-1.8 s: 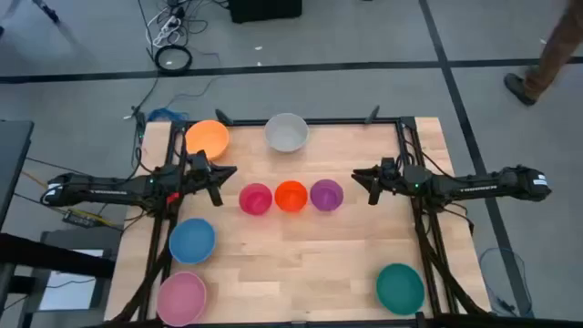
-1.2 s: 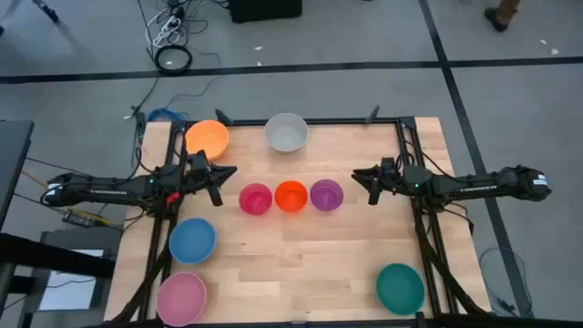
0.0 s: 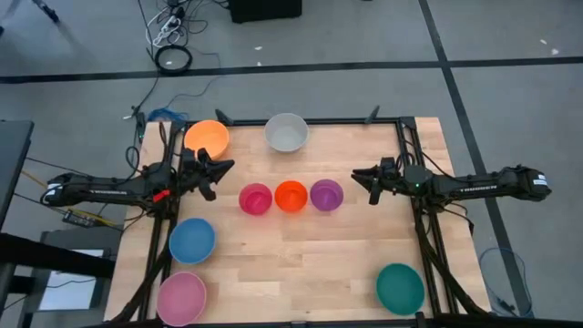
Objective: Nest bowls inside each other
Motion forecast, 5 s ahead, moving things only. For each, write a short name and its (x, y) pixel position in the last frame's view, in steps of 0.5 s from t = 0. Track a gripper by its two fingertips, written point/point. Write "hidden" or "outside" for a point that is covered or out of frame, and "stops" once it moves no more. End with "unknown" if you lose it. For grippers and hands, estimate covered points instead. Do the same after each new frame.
light orange bowl: (207, 140) (207, 140) (207, 140) (207, 140) (207, 140) (207, 142) (214, 139) (239, 127) (276, 123) (285, 120) (285, 124)
robot's left gripper: (234, 162)/(234, 163) (232, 175)/(233, 176) (219, 157)/(220, 158) (218, 152)/(222, 160) (215, 153)/(220, 161) (217, 156)/(221, 163) (224, 161)/(224, 161) (251, 147)/(251, 147) (282, 145)/(282, 146) (290, 140)/(290, 140) (291, 142)/(291, 143)
robot's right gripper: (352, 176)/(353, 172) (351, 185)/(351, 181) (351, 189)/(351, 185) (353, 187)/(351, 183) (353, 183)/(352, 180) (353, 181)/(352, 178) stops

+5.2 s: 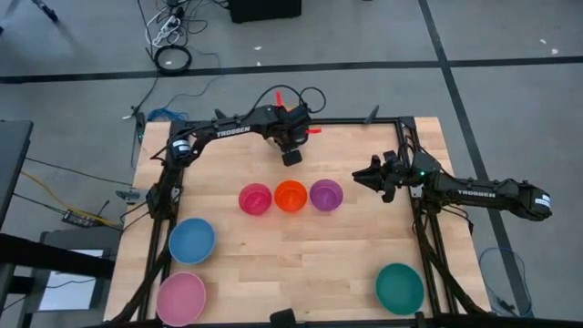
blue bowl: (192, 241) (192, 241) (192, 241) (192, 241) (192, 241) (192, 241) (186, 235) (185, 225) (186, 225) (185, 224) (185, 216)
robot's left gripper: (290, 141)/(292, 145) (285, 136)/(289, 146) (265, 132)/(271, 143) (234, 179)/(244, 189) (219, 230)/(231, 235) (209, 252)/(222, 255) (205, 248)/(217, 252) (199, 244)/(212, 247) (194, 235)/(206, 240) (193, 237)/(204, 242) (200, 238)/(200, 238)

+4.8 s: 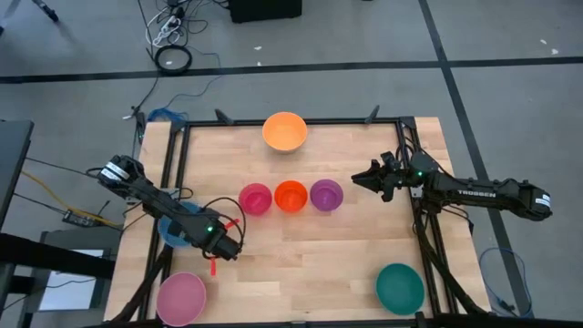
light orange bowl: (285, 131) (285, 131) (285, 131) (298, 131) (307, 130) (307, 130) (307, 130) (307, 130) (307, 131) (304, 135) (301, 149)
light gray bowl: (286, 133) (286, 133) (286, 133) (299, 132) (307, 132) (307, 132) (307, 132) (307, 132) (307, 132) (304, 137) (301, 151)
blue bowl: (180, 224) (193, 204) (237, 153) (272, 128) (294, 123) (304, 126) (306, 128) (306, 129) (306, 130) (303, 134) (299, 148)
robot's left gripper: (196, 238)/(199, 240) (214, 215)/(215, 215) (265, 160)/(265, 160) (279, 150)/(279, 150) (303, 140)/(303, 141) (307, 140)/(307, 144) (308, 124)/(311, 133) (304, 118)/(307, 124) (303, 132)/(303, 133) (298, 152)/(298, 152) (296, 178)/(296, 178)

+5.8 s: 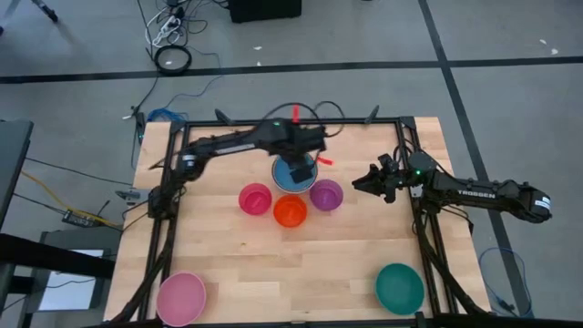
large pink bowl: (181, 299) (181, 299) (181, 299) (181, 299) (181, 299) (182, 300) (185, 305) (229, 262) (276, 208) (295, 165) (293, 166)
robot's left gripper: (294, 152)/(297, 160) (263, 220)/(266, 232) (207, 291)/(207, 304) (190, 299)/(187, 308) (199, 284)/(195, 291) (208, 279)/(204, 286) (209, 283)/(206, 289) (226, 257)/(226, 257) (272, 178)/(272, 178) (284, 155)/(284, 155) (277, 153)/(277, 153)

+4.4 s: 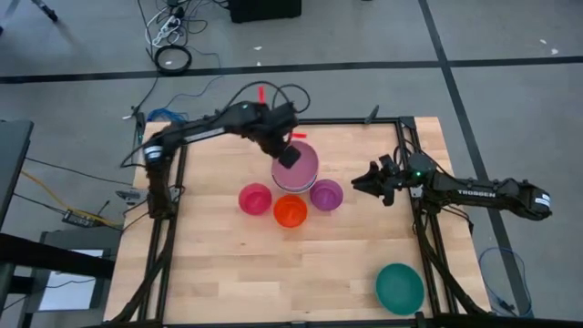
robot's left gripper: (281, 153)/(281, 153) (277, 155)/(277, 155) (277, 155)/(277, 155) (281, 158)/(285, 161) (270, 157)/(278, 167) (271, 125)/(281, 136) (259, 129)/(271, 142) (257, 137)/(269, 151) (251, 148)/(263, 164) (248, 161)/(259, 177) (246, 169)/(256, 186)
robot's right gripper: (354, 187)/(352, 183) (356, 186)/(354, 181) (357, 184)/(354, 180) (357, 185)/(355, 180) (357, 187)/(354, 182) (359, 216)/(357, 210) (374, 234)/(373, 226) (389, 256)/(390, 245) (400, 269)/(402, 258) (399, 270)/(403, 259) (397, 265)/(397, 265)

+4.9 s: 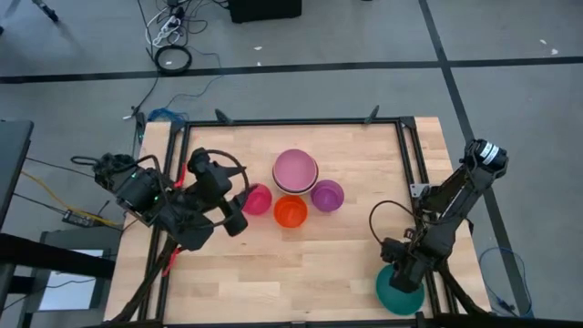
teal bowl: (400, 289) (375, 273) (334, 232) (311, 186) (301, 172) (299, 171) (299, 170) (300, 169) (300, 166) (297, 172) (294, 179)
robot's left gripper: (246, 168)/(257, 185) (245, 173)/(255, 191) (243, 177)/(253, 194) (235, 180)/(245, 198) (233, 188)/(243, 206) (236, 194)/(245, 211) (236, 195)/(246, 212) (236, 197)/(246, 215) (238, 206)/(247, 221) stops
robot's right gripper: (398, 267)/(399, 263) (379, 251)/(379, 251) (335, 211)/(335, 211) (315, 158)/(315, 158) (305, 158)/(305, 158) (311, 145)/(311, 145) (308, 150)/(308, 150) (303, 152)/(304, 146) (301, 146)/(302, 143) (299, 150)/(299, 150) (298, 159)/(298, 158)

